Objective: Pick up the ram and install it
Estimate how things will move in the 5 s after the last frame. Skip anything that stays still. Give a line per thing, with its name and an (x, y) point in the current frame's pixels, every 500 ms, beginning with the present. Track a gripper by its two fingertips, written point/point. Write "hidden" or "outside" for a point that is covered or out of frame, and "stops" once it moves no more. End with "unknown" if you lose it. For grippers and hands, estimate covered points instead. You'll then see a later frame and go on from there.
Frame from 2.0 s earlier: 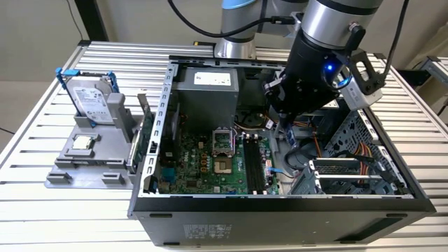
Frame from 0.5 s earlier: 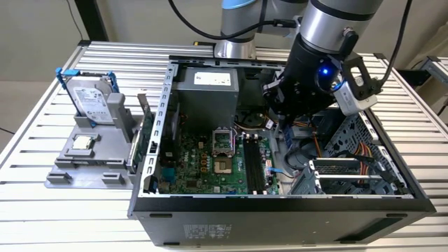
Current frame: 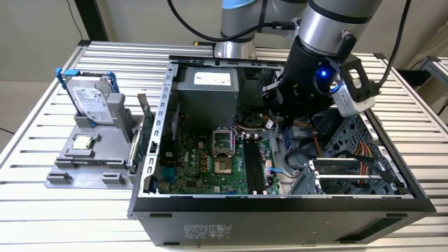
blue RAM stick: (286, 134) (285, 135) (285, 136) (284, 138) (284, 140) (283, 142) (282, 144) (280, 146) (278, 149) (276, 151) (274, 152)
gripper: (283, 127)/(283, 127) (283, 128)/(283, 128) (283, 129)/(283, 129) (282, 131)/(282, 131) (282, 133)/(282, 133) (281, 136)/(281, 136) (280, 137)/(280, 137) (279, 139)/(279, 139) (277, 141)/(277, 141) (276, 143)/(276, 143) (274, 145)/(274, 145)

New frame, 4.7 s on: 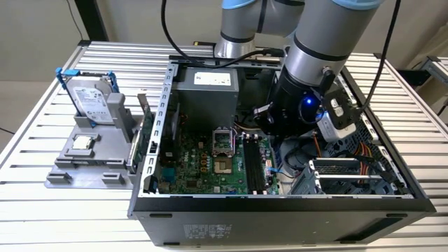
blue RAM stick: (275, 151) (274, 153) (272, 154) (271, 155) (270, 157) (269, 158) (268, 159) (267, 160) stops
gripper: (275, 144)/(275, 144) (273, 146)/(273, 146) (271, 148)/(271, 148) (271, 150)/(271, 150) (270, 151)/(270, 151) (269, 153)/(269, 153) (268, 155)/(268, 155) (267, 156)/(267, 156) (266, 157)/(266, 157) stops

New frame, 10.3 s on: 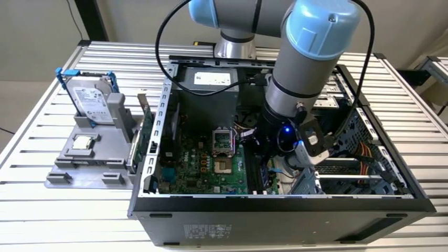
gripper: (262, 163)/(262, 163) (262, 163)/(262, 163) (262, 163)/(262, 163) (282, 161)/(244, 159) (282, 160)/(244, 158) (285, 154)/(245, 152) (283, 152)/(249, 151) (265, 154)/(265, 154) stops

